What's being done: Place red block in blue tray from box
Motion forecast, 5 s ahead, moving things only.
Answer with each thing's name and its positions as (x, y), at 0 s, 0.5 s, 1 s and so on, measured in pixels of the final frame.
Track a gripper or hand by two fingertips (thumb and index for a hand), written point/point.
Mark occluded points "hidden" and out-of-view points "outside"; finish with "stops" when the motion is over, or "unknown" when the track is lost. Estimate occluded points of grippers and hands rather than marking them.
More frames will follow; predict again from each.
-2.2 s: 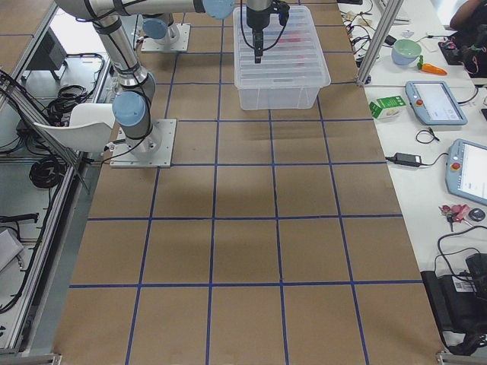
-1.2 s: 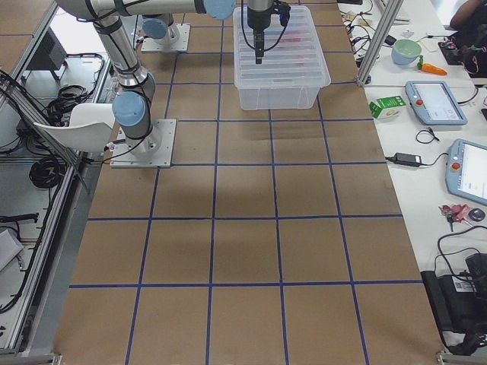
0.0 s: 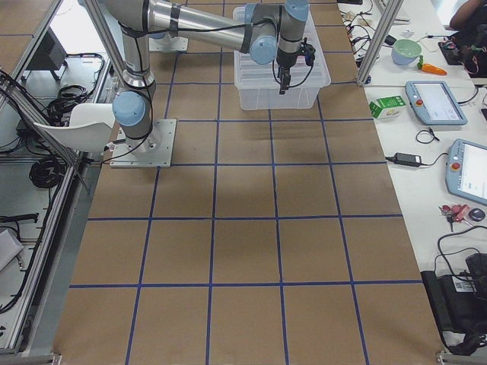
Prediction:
clear plastic box lid: (277, 45) (277, 45) (277, 45) (278, 49) (278, 53) (279, 57) (280, 63) (281, 68) (281, 71) stops
robot's right gripper: (280, 78)/(282, 93) (280, 81)/(282, 96) (280, 84)/(282, 99) (282, 86)/(284, 101) (284, 93)/(285, 108) (285, 99)/(287, 115) (286, 105)/(288, 121) (286, 113)/(288, 130) (285, 117)/(289, 134) (285, 115)/(288, 132) (277, 101)/(280, 118)

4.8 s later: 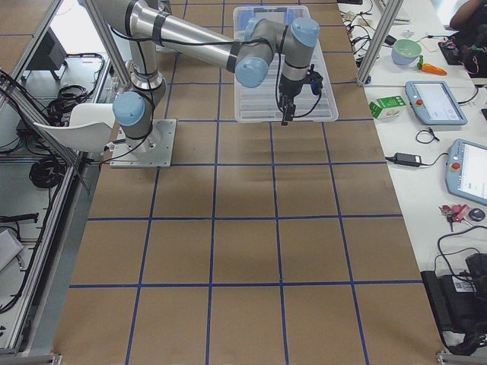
robot's left gripper: outside outside/(258, 4) (259, 11)/(258, 21) (258, 18)/(257, 28) (259, 25)/(258, 34) (258, 29)/(257, 38) (258, 34)/(257, 43) (258, 37)/(257, 46) (257, 40)/(256, 49) (256, 42)/(256, 46) (257, 26)/(257, 30)
robot's right gripper: (281, 107)/(284, 124) (271, 96)/(273, 112) (268, 98)/(269, 115) (269, 101)/(270, 118) stops

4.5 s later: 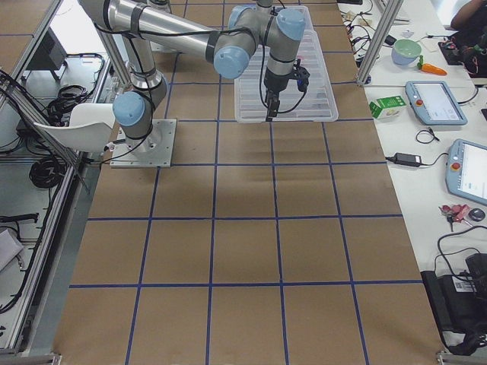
clear plastic box lid: (281, 74) (281, 74) (281, 74) (281, 74) (281, 73) (281, 73) (281, 69) (280, 63) (279, 57) (278, 51) (277, 46)
robot's left gripper: (256, 42)/(256, 45) (257, 25)/(257, 29) (261, 0)/(261, 4) outside (265, 0)/(264, 3) (266, 9)/(265, 12) (267, 11)/(265, 15) (268, 4)/(266, 10) outside outside outside
robot's right gripper: (268, 103)/(269, 120) (268, 103)/(269, 121) (269, 106)/(270, 124) (273, 120)/(275, 138) (279, 127)/(281, 146) (280, 123)/(283, 141) (281, 119)/(283, 137) (283, 109)/(284, 127) (283, 100)/(282, 117) (282, 93)/(281, 109) (281, 90)/(280, 105)

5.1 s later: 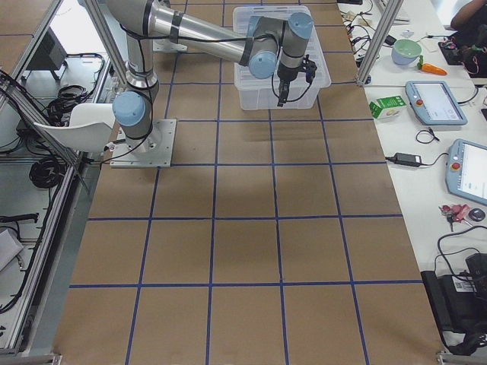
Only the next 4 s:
human hand: outside outside outside (431, 17)/(422, 14) (432, 25)/(424, 23) (433, 32)/(426, 31) stops
robot's right gripper: (281, 89)/(280, 105) (281, 87)/(279, 103) (282, 86)/(280, 102) (277, 67)/(276, 83) (263, 52)/(262, 68) (261, 51)/(260, 66) stops

